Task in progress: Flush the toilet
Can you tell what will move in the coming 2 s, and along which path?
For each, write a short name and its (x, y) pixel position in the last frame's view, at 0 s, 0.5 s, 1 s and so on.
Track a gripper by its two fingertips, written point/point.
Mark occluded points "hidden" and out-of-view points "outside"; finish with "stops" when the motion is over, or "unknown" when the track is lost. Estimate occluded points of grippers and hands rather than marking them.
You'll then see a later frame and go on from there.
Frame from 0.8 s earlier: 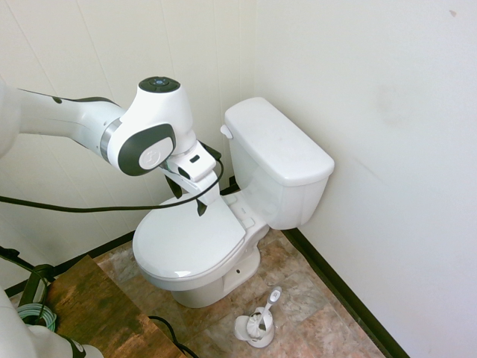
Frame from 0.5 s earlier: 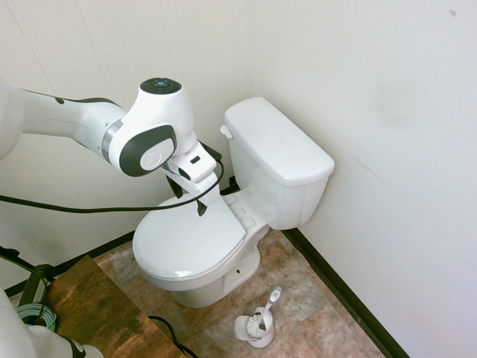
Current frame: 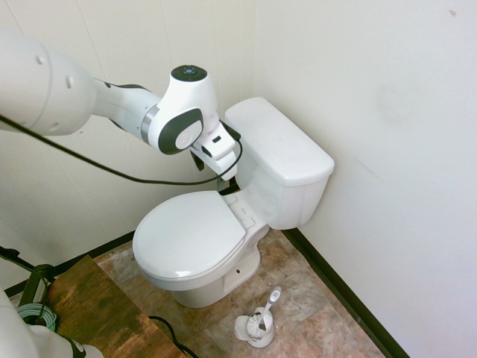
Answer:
robot gripper: (201, 171)/(220, 190) (210, 148)/(225, 164) (219, 131)/(228, 142) (222, 128)/(226, 134) (224, 128)/(225, 129)

